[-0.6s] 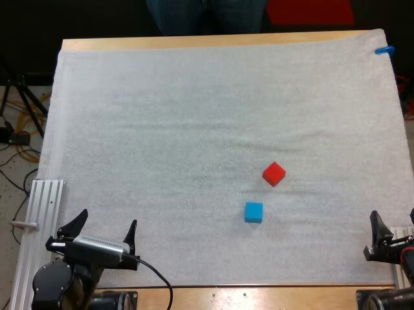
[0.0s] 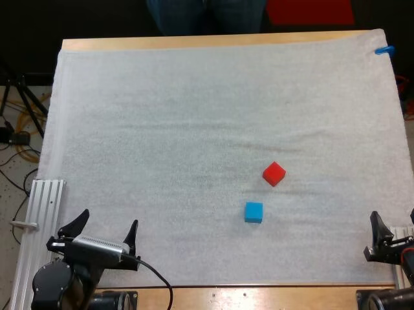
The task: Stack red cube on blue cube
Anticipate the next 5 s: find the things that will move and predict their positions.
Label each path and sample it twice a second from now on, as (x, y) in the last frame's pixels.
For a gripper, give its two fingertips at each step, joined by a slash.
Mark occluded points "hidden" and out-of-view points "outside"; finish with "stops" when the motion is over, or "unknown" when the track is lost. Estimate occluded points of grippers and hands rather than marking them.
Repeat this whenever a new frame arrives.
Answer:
red cube: (274, 174) (274, 174) (274, 174) (274, 174) (274, 174) hidden hidden hidden (266, 185) hidden hidden
left gripper: (87, 210)/(136, 220) (112, 202)/(156, 227) (132, 196)/(171, 233) (134, 196)/(173, 233) (135, 196)/(173, 233) (135, 201)/(173, 237) (135, 205)/(172, 242) (136, 209)/(172, 245) (136, 212)/(171, 248) stops
right gripper: (375, 212)/(413, 209) (355, 197)/(391, 188) (332, 182)/(366, 167) (298, 165)/(327, 145) (271, 164)/(297, 144) (264, 175)/(287, 156) (262, 182)/(283, 165) (260, 186)/(279, 171) (258, 190)/(274, 177) (249, 202)/(265, 189) (246, 207)/(261, 195)

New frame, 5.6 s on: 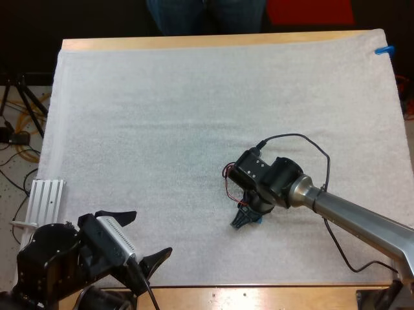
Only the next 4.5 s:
left gripper: (136, 213)/(171, 249) (136, 213)/(171, 249) (132, 203)/(170, 238) (114, 179)/(157, 204) (86, 161)/(136, 175) (76, 184)/(129, 198) (72, 223)/(128, 240) (86, 224)/(136, 237) (92, 214)/(140, 227) (91, 212)/(140, 225)
right gripper: (245, 212)/(261, 199) (240, 209)/(263, 191) (256, 175)/(282, 155) (312, 130)/(340, 112) (381, 127)/(405, 115) (405, 170)/(413, 167) (412, 218)/(413, 216) (395, 211)/(413, 210) (384, 211)/(413, 209) (384, 211)/(413, 209)

